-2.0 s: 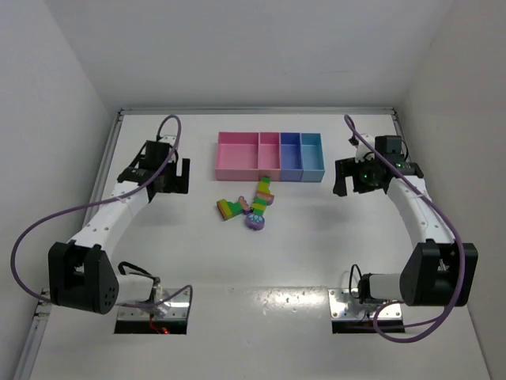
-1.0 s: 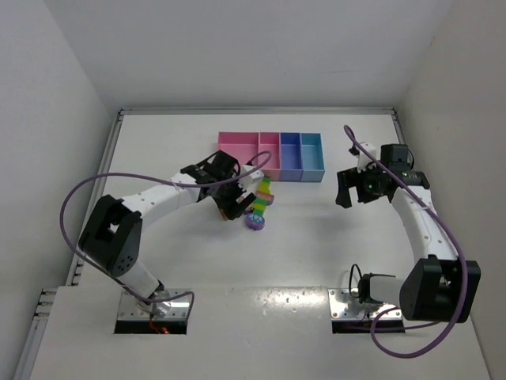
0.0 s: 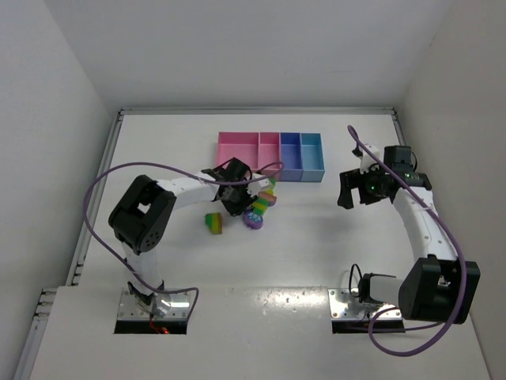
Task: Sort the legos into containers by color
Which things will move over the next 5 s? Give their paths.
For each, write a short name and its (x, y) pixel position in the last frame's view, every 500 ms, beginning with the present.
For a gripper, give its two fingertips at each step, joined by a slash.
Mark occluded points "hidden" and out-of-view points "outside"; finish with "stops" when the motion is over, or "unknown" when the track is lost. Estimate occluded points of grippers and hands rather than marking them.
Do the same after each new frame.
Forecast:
brown flat lego plate: (220, 223) (215, 229) (210, 235) (207, 238) stops
long lime lego brick: (215, 223) (211, 227) (206, 231) stops
small purple lego piece: (248, 209) (249, 206) (249, 202) (252, 194) (254, 193) (257, 191) (276, 171) (302, 149) (303, 146) (293, 150) (287, 164)
robot's left gripper: (236, 206)/(240, 213) (233, 206)/(238, 213) (237, 200)/(242, 208) (243, 193)/(248, 201) (245, 194)/(250, 202) (247, 189)/(252, 197) (237, 202)/(242, 210) (242, 135)/(250, 139) (226, 148)/(241, 154) (217, 131)/(235, 138) (209, 184)/(221, 199)
robot's right gripper: (339, 202)/(363, 195) (326, 204)/(347, 198) (286, 184)/(297, 184) (262, 189)/(272, 190) (249, 184)/(258, 184) (249, 187)/(251, 188) (277, 159)/(280, 161) (299, 144)/(304, 144) (297, 145)/(303, 145) (286, 149)/(294, 147) (284, 152)/(300, 148)

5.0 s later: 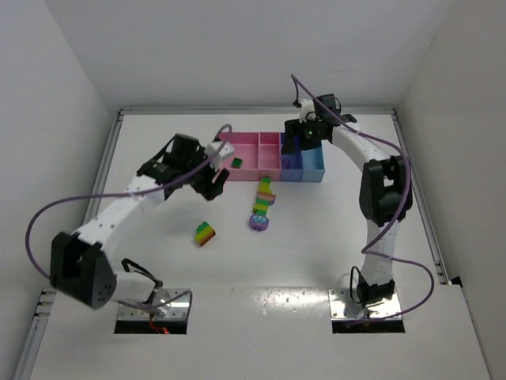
brown flat lego plate: (207, 238) hidden (207, 238) (207, 238) (207, 238) (212, 231) (246, 193) (253, 190) hidden (269, 185) (263, 192)
long lime lego brick: (204, 234) hidden (204, 234) (204, 234) (204, 234) (209, 227) (244, 187) hidden hidden (266, 180) (259, 187)
green lego brick: (202, 227) hidden hidden hidden hidden hidden hidden hidden (247, 178) (263, 172) (257, 179)
robot's left gripper: (210, 178)/(223, 192) (200, 229)/(199, 250) (204, 212)/(213, 228) (199, 218)/(211, 235) (200, 226)/(210, 241) (206, 219)/(214, 230) (238, 177)/(247, 188) (246, 178)/(256, 190) (244, 175)/(255, 188) (230, 174)/(244, 192) (246, 178)/(249, 188)
robot's right gripper: (283, 152)/(299, 148) (291, 155)/(307, 147) (297, 164)/(314, 155) (299, 166)/(316, 156) (300, 166)/(316, 157) (295, 175)/(311, 170) (260, 170)/(270, 167) (248, 179)/(257, 175) (251, 182)/(254, 181) (269, 175)/(272, 174) (264, 185)/(265, 181)

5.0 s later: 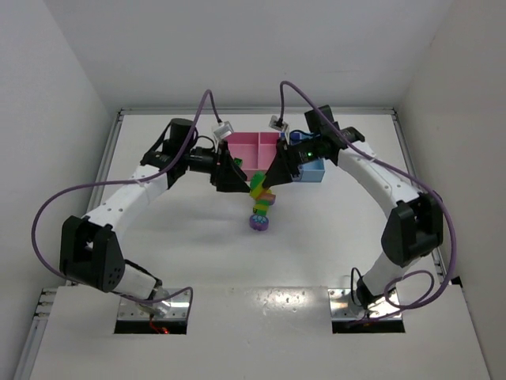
brown flat lego plate: (263, 192) (257, 200) (268, 199) (276, 180) (275, 175) (277, 178) (276, 183) (273, 181) (272, 181) (267, 177) (270, 170)
long lime lego brick: (259, 188) (253, 196) (263, 195) (272, 175) (271, 170) (273, 173) (272, 178) (270, 176) (269, 176) (263, 173) (266, 167)
green lego brick: (256, 180) (251, 186) (246, 175) (245, 152) (237, 162) (237, 162) hidden hidden hidden hidden hidden
robot's left gripper: (248, 178)/(250, 189) (252, 180)/(252, 184) (238, 162)/(241, 166) (241, 144)/(248, 147) (235, 150)/(250, 156) (255, 153)/(258, 160) (267, 161)/(267, 170) (272, 170)/(272, 177) (272, 173)/(272, 177) (263, 171)/(263, 175) (267, 163)/(266, 167)
robot's right gripper: (262, 184)/(263, 180) (257, 190)/(257, 186) (273, 194)/(274, 190) (279, 171)/(281, 169) (277, 167)/(280, 165) (280, 171)/(282, 167) (278, 174)/(279, 170) (275, 172)/(276, 168) (274, 172)/(276, 167) (275, 174)/(279, 167) (274, 169)/(276, 162)

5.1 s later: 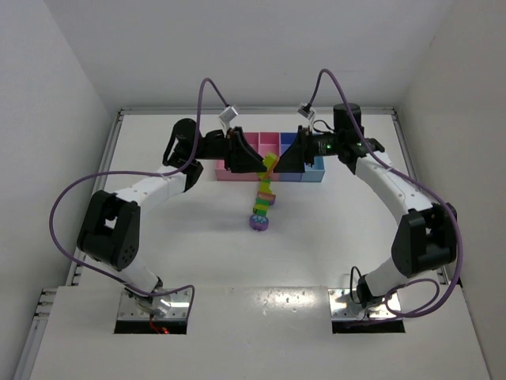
brown flat lego plate: (271, 168) (272, 169) (272, 169) (271, 169) hidden hidden (295, 183) (317, 171) (328, 165) stops
long lime lego brick: (267, 165) (267, 165) (267, 165) (266, 165) (268, 165) (268, 164) (258, 135) (305, 144) (310, 148) (316, 150) (310, 165)
robot's left gripper: (268, 164)/(267, 168) (267, 166)/(266, 170) (266, 164)/(265, 168) (267, 165)/(266, 169) (269, 166)/(269, 169) (268, 164)/(268, 167) (258, 135)/(260, 138) (302, 142)/(307, 146) (306, 150)/(311, 153) (314, 151)/(319, 153) (311, 145)/(324, 152)
robot's right gripper: (273, 169)/(276, 163) (271, 172)/(272, 165) (273, 182)/(273, 174) (271, 178)/(271, 172) (269, 171)/(269, 167) (270, 170)/(270, 167) (296, 183)/(297, 180) (318, 172)/(322, 168) (330, 165)/(335, 162) (332, 166)/(338, 164) (333, 167)/(339, 165)

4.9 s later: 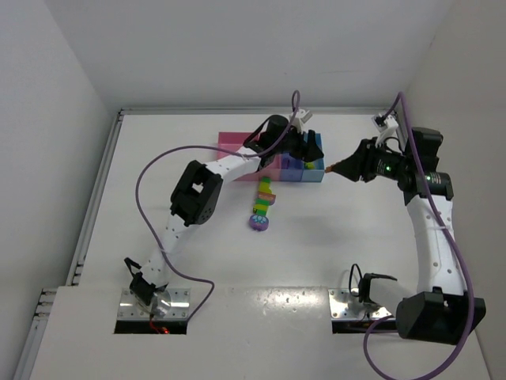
brown flat lego plate: (331, 167) (316, 160) (281, 146) (275, 141) (271, 148) (268, 154) stops
round purple flower lego with green striped stem: (260, 216) (260, 216) (260, 216) (260, 216) (260, 216) (260, 216) (260, 216) (263, 216) (257, 216) (236, 236) (242, 223)
lime lego brick with pink-purple curved piece: (266, 195) (266, 195) (266, 195) (266, 195) (266, 195) (266, 195) (266, 195) (268, 195) (270, 199) (258, 223) (264, 209)
small green and lime lego block: (265, 182) (265, 182) (265, 182) (265, 182) (265, 182) (265, 182) (265, 182) hidden (274, 187) (267, 214) (273, 200)
robot's left gripper: (312, 149)/(324, 155) (249, 81)/(267, 85) (191, 106)/(214, 110) (187, 128)/(210, 131) (202, 158)/(223, 167) (222, 180)/(240, 196) (237, 205)/(259, 216) (247, 203)/(269, 212) (254, 209)/(269, 214) (238, 228)/(247, 238) (243, 213)/(251, 224)
robot's right gripper: (333, 167)/(339, 165) (315, 159)/(320, 156) (280, 142)/(287, 139) (274, 140)/(281, 137) (266, 146)/(274, 142) (263, 138)/(279, 132) (315, 128)/(336, 124) (331, 148)/(352, 146) (335, 150)/(356, 149) (316, 169)/(331, 168) (287, 186)/(294, 190)

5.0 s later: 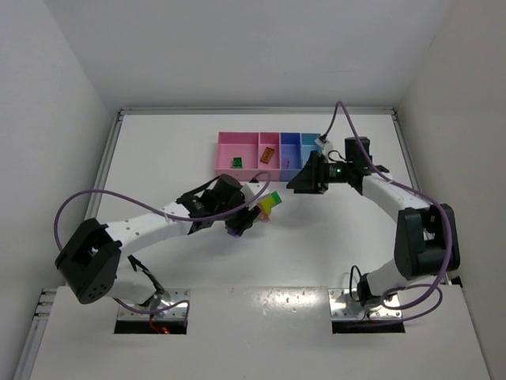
round purple flower lego with green striped stem: (242, 222) (249, 215) (248, 217) (244, 223) (242, 227) (241, 229) (240, 229) (240, 229) (240, 229) (231, 234) (219, 240)
lime lego brick with pink-purple curved piece: (264, 209) (270, 199) (274, 193) (282, 185) (282, 184) (279, 191) (274, 197) (271, 200) (269, 202) (259, 206) (247, 210)
small green and lime lego block: (274, 199) (279, 188) (283, 182) (292, 173) (292, 172) (289, 179) (283, 184) (283, 180) (286, 172) (289, 169) (292, 168)
robot's left gripper: (243, 213)/(251, 224) (251, 203)/(259, 215) (252, 202)/(261, 214) (245, 211)/(254, 222) (237, 218)/(248, 228) (251, 174)/(258, 184) (261, 182)/(261, 187) (268, 189)/(266, 192) (269, 192)/(267, 194) (260, 203)/(262, 207) (244, 202)/(250, 206)
robot's right gripper: (287, 186)/(294, 190) (282, 186)/(286, 191) (282, 183)/(283, 185) (296, 174)/(297, 176) (296, 170)/(297, 172) (294, 178)/(294, 180) (287, 184)/(286, 185) (283, 182)/(283, 183) (286, 177)/(286, 178) (295, 165)/(295, 166) (295, 168)/(296, 169)

